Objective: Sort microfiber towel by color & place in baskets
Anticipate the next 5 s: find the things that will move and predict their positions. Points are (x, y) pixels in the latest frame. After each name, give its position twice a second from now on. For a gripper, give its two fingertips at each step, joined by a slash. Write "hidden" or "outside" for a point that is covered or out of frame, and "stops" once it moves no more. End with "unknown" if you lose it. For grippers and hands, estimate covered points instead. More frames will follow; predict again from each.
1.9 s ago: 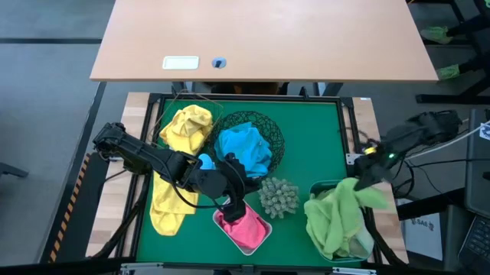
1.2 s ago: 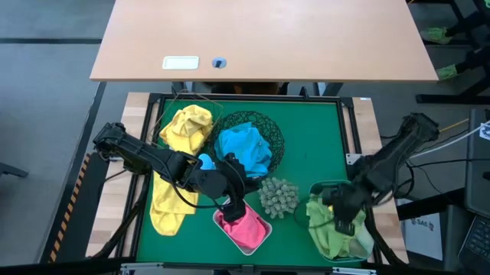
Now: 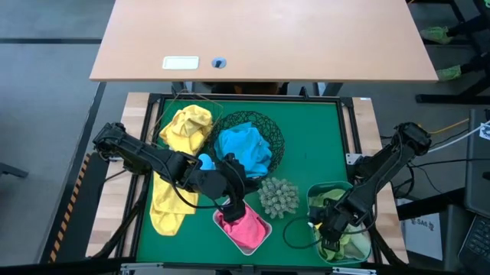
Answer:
yellow microfiber towel: (173, 199) (173, 199) (173, 199) (173, 199) (173, 199) (173, 199) (173, 199) (173, 199) (173, 199) (177, 204) (183, 213)
robot's left gripper: (258, 186)/(258, 189) (257, 186)/(258, 189) (257, 186)/(258, 189) (254, 201)/(254, 204) (206, 222)/(207, 225) (184, 216)/(186, 220) (171, 205)/(175, 211) (172, 203)/(175, 209) (173, 203)/(176, 209) (176, 205)/(177, 206) (183, 219)/(183, 219)
robot's right gripper: (321, 235)/(322, 230) (325, 236)/(326, 227) (332, 233)/(332, 225) (339, 229)/(338, 222) (336, 226)/(335, 219) stops

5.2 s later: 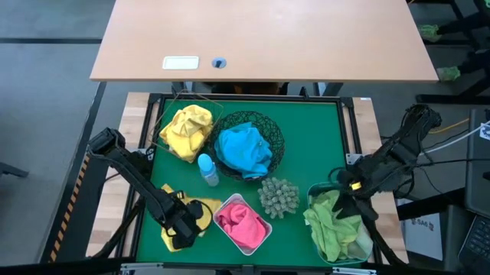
yellow microfiber towel: (186, 217) (188, 218) (191, 219) (192, 220) (193, 221) (195, 220) (196, 219) (196, 219) (205, 218) (215, 216) (205, 132)
robot's left gripper: (184, 223)/(184, 223) (188, 222)/(188, 222) (188, 220)/(188, 220) (188, 220)/(188, 220) (189, 220)/(189, 220) (191, 220)/(191, 220) (192, 219)/(192, 219) (192, 220)/(192, 220) (193, 227)/(193, 227) (204, 213)/(204, 213) (202, 133)/(202, 133)
robot's right gripper: (336, 221)/(333, 214) (337, 170)/(333, 162) (347, 142)/(344, 134) (326, 156)/(325, 146) (321, 150)/(319, 140) (322, 145)/(323, 136) (318, 148)/(319, 139) (316, 149)/(317, 141) (311, 152)/(312, 144) (309, 154)/(310, 146) (309, 149)/(312, 141)

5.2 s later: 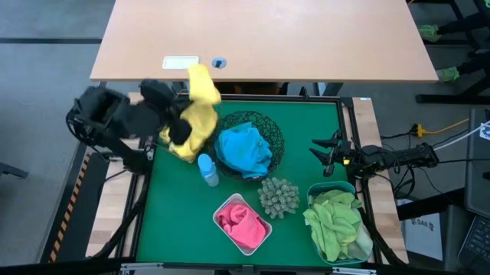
yellow microfiber towel: (201, 98) (200, 96) (191, 112) (189, 122) stops
robot's left gripper: (194, 104)/(194, 104) (196, 92)/(196, 92) (182, 113)/(182, 113) (184, 126)/(184, 126) (178, 123)/(182, 127) (185, 118)/(190, 123) (192, 116)/(196, 121) (173, 106)/(174, 113) (178, 124)/(179, 131) (177, 137)/(177, 144) (184, 146)/(183, 153)

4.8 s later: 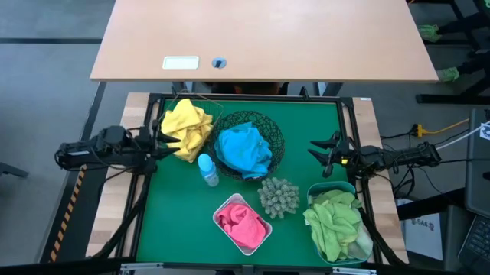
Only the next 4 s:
robot's left gripper: (181, 142)/(180, 149) (189, 149)/(189, 156) (194, 151)/(194, 159) stops
robot's right gripper: (308, 150)/(310, 142) (308, 150)/(310, 142) (308, 150)/(310, 142) (311, 140)/(314, 134) stops

